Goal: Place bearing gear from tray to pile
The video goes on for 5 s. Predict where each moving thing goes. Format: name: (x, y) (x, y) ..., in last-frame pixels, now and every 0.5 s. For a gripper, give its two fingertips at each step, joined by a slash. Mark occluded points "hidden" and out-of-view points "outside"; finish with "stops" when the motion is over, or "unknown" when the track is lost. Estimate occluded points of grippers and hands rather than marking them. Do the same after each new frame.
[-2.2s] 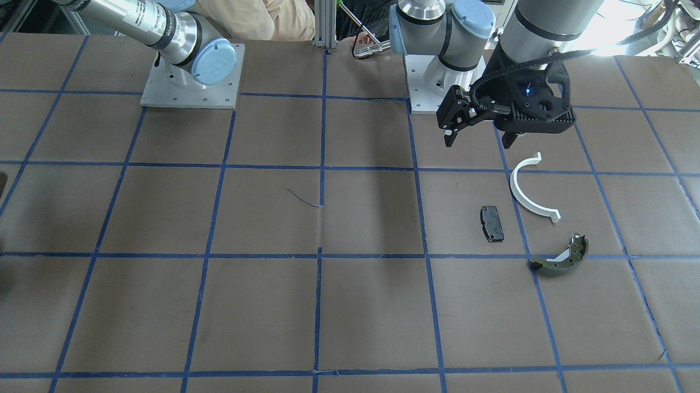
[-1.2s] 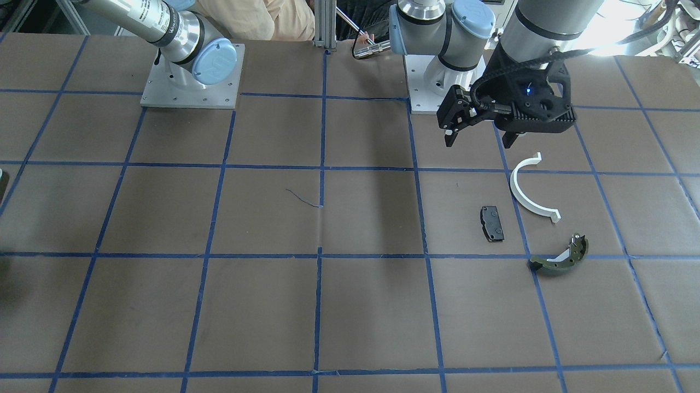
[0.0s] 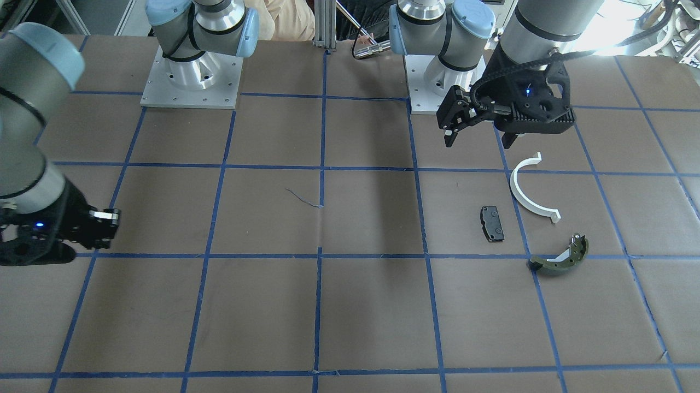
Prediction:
robot's left gripper: (501, 144)/(449, 143) (502, 144)/(449, 143) (502, 146)/(449, 144) (502, 151)/(450, 148) (487, 163)/(437, 161) (429, 200)/(384, 198) (379, 218)/(340, 216) (376, 225)/(339, 223) (371, 232)/(340, 231) (360, 234)/(351, 234) (375, 238)/(366, 237)
robot's right gripper: (144, 243)/(130, 243) (289, 236)/(278, 234) (345, 224)/(335, 223) (353, 216)/(331, 215) (339, 225)/(300, 227) (278, 247)/(235, 257) (240, 258)/(195, 266) (217, 260)/(171, 269) (133, 247)/(81, 261) (32, 218)/outside outside

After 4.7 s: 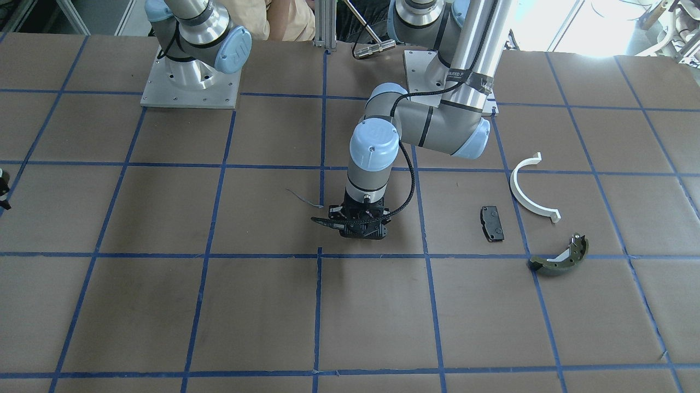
robot's left gripper: (361, 234)/(352, 234) (393, 238)/(384, 238) (468, 235)/(458, 234) (513, 223)/(504, 221) (512, 214)/(503, 212) (524, 215)/(506, 212) (543, 215)/(505, 207) (524, 198)/(478, 192) (479, 156)/(426, 153) (464, 154)/(410, 151) (463, 155)/(410, 152)
robot's right gripper: (8, 209)/outside outside outside outside outside outside outside outside outside stops

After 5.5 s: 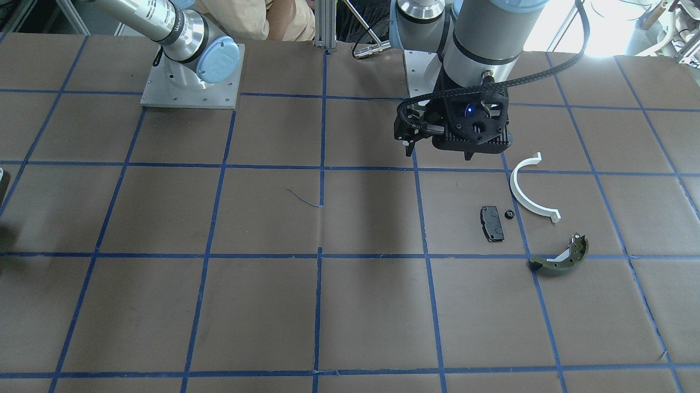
robot's left gripper: (464, 155)/(411, 152) (464, 155)/(411, 152) (464, 155)/(411, 152) (464, 155)/(411, 152) (466, 155)/(413, 152) (467, 156)/(413, 152) (467, 155)/(414, 152) (467, 156)/(414, 152) (467, 155)/(414, 152) (465, 155)/(413, 153) (439, 167)/(391, 165)
robot's right gripper: outside outside outside outside (19, 208)/(8, 215) (138, 216)/(126, 222) (237, 213)/(226, 216) (324, 206)/(314, 208) (348, 203)/(335, 206) (334, 219)/(297, 226) (258, 230)/(212, 236)

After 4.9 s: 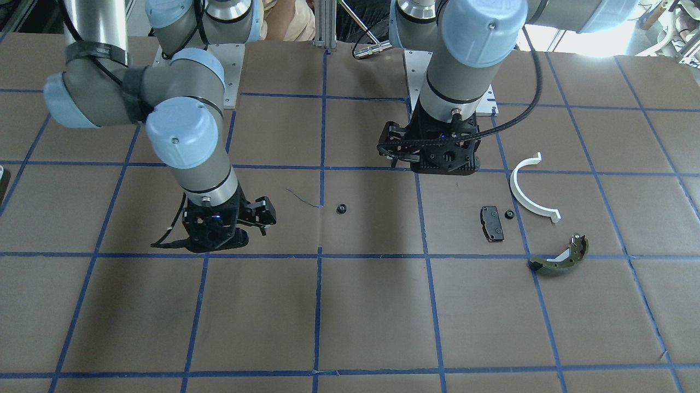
robot's left gripper: (445, 163)/(397, 161) (395, 193)/(353, 192) (366, 197)/(330, 198) (358, 197)/(323, 198) (358, 204)/(322, 204) (359, 208)/(326, 208) (346, 210)/(337, 210) (358, 211)/(349, 211) (415, 210)/(405, 210) (497, 224)/(487, 223) (517, 233)/(508, 232)
robot's right gripper: (268, 232)/(223, 238) (217, 204)/(163, 210) (197, 166)/(136, 174) (196, 154)/(136, 162) (183, 148)/(124, 152) (171, 147)/(112, 147) (176, 146)/(117, 144) (176, 142)/(116, 143) stops

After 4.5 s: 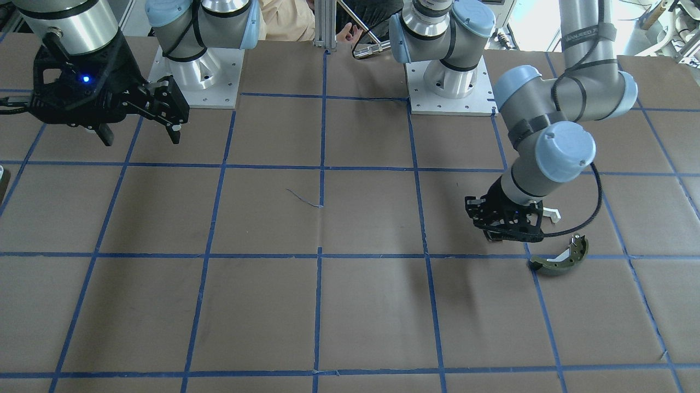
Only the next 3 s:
robot's left gripper: (499, 224)/(489, 223) (518, 233)/(508, 232) (522, 237)/(513, 236) (531, 237)/(507, 234) (540, 227)/(501, 223) (520, 170)/(470, 168) (499, 143)/(447, 140)

